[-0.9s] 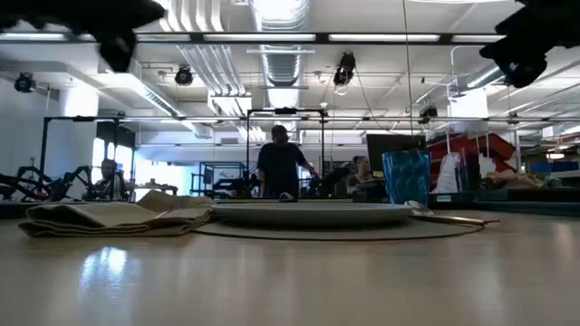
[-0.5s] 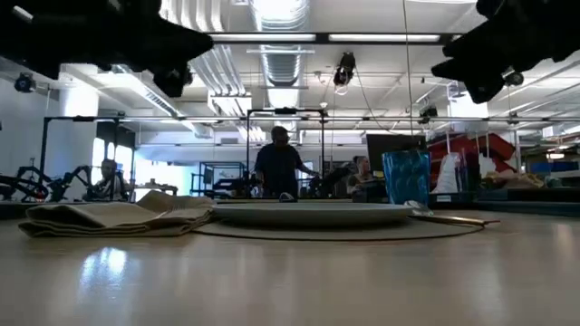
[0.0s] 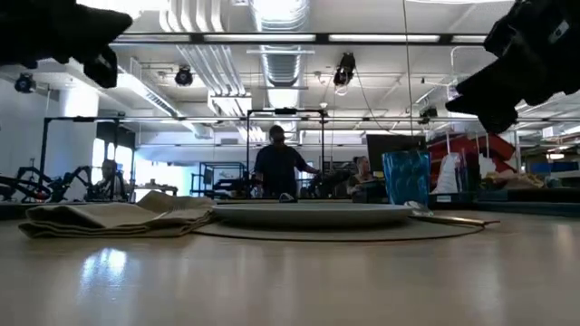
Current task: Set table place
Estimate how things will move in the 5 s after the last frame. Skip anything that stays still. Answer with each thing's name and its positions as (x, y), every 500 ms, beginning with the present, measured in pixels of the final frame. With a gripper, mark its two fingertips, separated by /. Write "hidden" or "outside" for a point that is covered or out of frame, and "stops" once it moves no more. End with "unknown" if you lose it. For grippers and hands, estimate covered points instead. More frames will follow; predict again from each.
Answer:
left gripper: (131, 17)/(130, 23) (127, 43)/(126, 48) (120, 50)/(119, 55) (112, 30)/(112, 36) (115, 27)/(114, 33) (125, 49)/(124, 55) (129, 62)/(128, 67) (130, 58)/(130, 64) (133, 57)/(133, 64) (136, 63)/(135, 69) (138, 70)/(138, 76)
right gripper: (456, 88)/(446, 106) (450, 101)/(441, 116) (446, 98)/(436, 113) (455, 79)/(442, 97) (464, 81)/(452, 98) (455, 98)/(446, 113) (448, 103)/(440, 116) (445, 88)/(437, 101) (445, 79)/(436, 92) stops

